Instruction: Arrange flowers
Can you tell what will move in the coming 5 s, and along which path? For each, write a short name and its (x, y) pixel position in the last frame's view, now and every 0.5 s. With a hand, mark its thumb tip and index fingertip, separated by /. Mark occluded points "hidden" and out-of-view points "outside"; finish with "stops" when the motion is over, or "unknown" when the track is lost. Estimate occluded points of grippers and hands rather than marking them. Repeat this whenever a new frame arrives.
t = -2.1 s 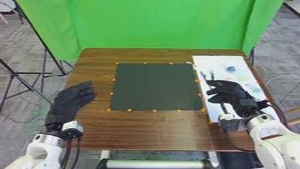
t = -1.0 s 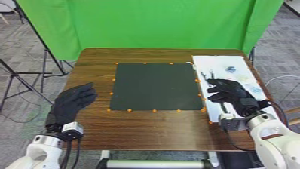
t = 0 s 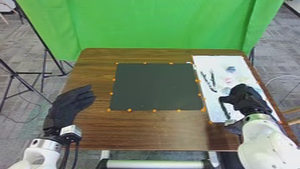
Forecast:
right hand: (219, 99)/(231, 92) (219, 106)/(231, 98) (219, 113)/(231, 103) (220, 114)/(230, 105) (220, 115)/(229, 106) (223, 115)/(230, 107) (224, 113)/(230, 107) (224, 110)/(229, 104) (224, 106)/(231, 99) (221, 109)/(227, 102) (218, 111)/(224, 104)

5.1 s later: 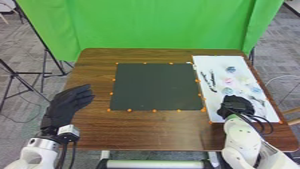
short dark green leafy sprig: (227, 108) hidden hidden hidden hidden hidden hidden hidden (131, 100) stops
left hand: (91, 100)/(95, 96) (91, 100)/(94, 95) (90, 100)/(93, 96) (87, 100)/(90, 96) (83, 100)/(86, 96) (77, 100)/(80, 96) (84, 97)/(87, 92) (86, 92)/(89, 86) (87, 89)/(90, 84) (82, 92)/(86, 86) (67, 101)/(71, 95)
right hand: (217, 112)/(224, 104) (222, 113)/(225, 107) (222, 112)/(225, 107) (212, 99)/(215, 92) (194, 86)/(196, 80) (150, 84)/(151, 77) (131, 97)/(131, 91) (131, 101)/(131, 94) (130, 102)/(131, 95) (125, 98)/(129, 88) (142, 83)/(152, 71)

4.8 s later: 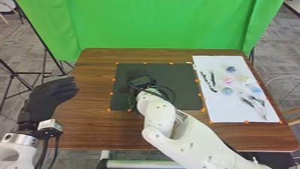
branched sprig with light green tufts: (254, 105) hidden (254, 105) (254, 105) (254, 105) (254, 105) (255, 107) (243, 100) (215, 84) (172, 83) (146, 90)
left hand: (75, 94)/(79, 89) (55, 110)/(59, 104) (63, 110)/(67, 105) (67, 110)/(71, 106) (67, 111)/(71, 106) (67, 111)/(71, 107) (67, 111)/(71, 107) (66, 112)/(70, 107) (63, 112)/(67, 107) (63, 111)/(67, 106) (66, 106)/(69, 102)
right hand: (119, 91)/(128, 77) (177, 71)/(188, 61) (226, 88)/(239, 80) (249, 100)/(262, 92) (252, 108)/(264, 101) (255, 112)/(263, 105) (259, 112)/(264, 106) (249, 105)/(254, 99) (222, 88)/(227, 82) (178, 86)/(181, 79) (152, 90)/(153, 83)

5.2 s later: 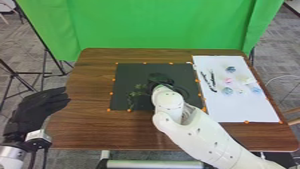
branched sprig with light green tufts: (143, 92) (145, 93) (147, 95) stops
left hand: (67, 104)/(71, 100) (67, 105)/(70, 100) (66, 105)/(70, 100) (67, 107)/(71, 102) (68, 107)/(72, 102) (68, 105)/(72, 100) (67, 106)/(71, 101) (65, 108)/(69, 103) (64, 110)/(68, 105) (67, 109)/(71, 104) (75, 106)/(78, 100)
right hand: (149, 92)/(150, 85) (147, 95)/(148, 88) (146, 98)/(147, 91) (145, 98)/(146, 91) (145, 98)/(146, 91) (144, 100)/(145, 93) (143, 101)/(144, 94) (143, 100)/(145, 92) (152, 86)/(161, 76) (179, 67)/(194, 58) (210, 77)/(219, 69)

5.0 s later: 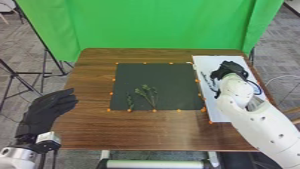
right hand: (210, 77)/(219, 69) (207, 82)/(215, 74) (205, 85)/(211, 77) (205, 85)/(210, 76) (204, 82)/(208, 74) (203, 81)/(208, 74) (202, 81)/(208, 73) (201, 80)/(207, 74) (197, 84)/(199, 77) (204, 84)/(206, 77) (206, 82)/(208, 75)

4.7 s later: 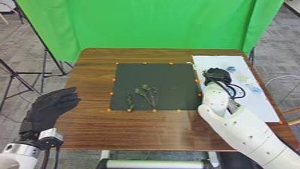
forked dark green sprig: (211, 80) (213, 78) (204, 67) (195, 77) (186, 87) (177, 98) (176, 98) stops
left hand: (77, 104)/(81, 99) (76, 104)/(80, 100) (74, 106)/(78, 101) (74, 106)/(77, 101) (73, 106)/(77, 101) (73, 106)/(76, 100) (73, 106)/(77, 100) (74, 107)/(78, 102) (74, 108)/(77, 103) (74, 109)/(77, 105) (75, 110)/(78, 106)
right hand: (205, 84)/(207, 77) (206, 82)/(209, 75) (199, 70)/(202, 63) (191, 80)/(194, 73) (183, 90)/(185, 83) (175, 100)/(177, 92) (174, 102)/(176, 94) (172, 101)/(175, 92) (169, 97)/(177, 86) (199, 73)/(207, 63) (213, 94)/(221, 84)

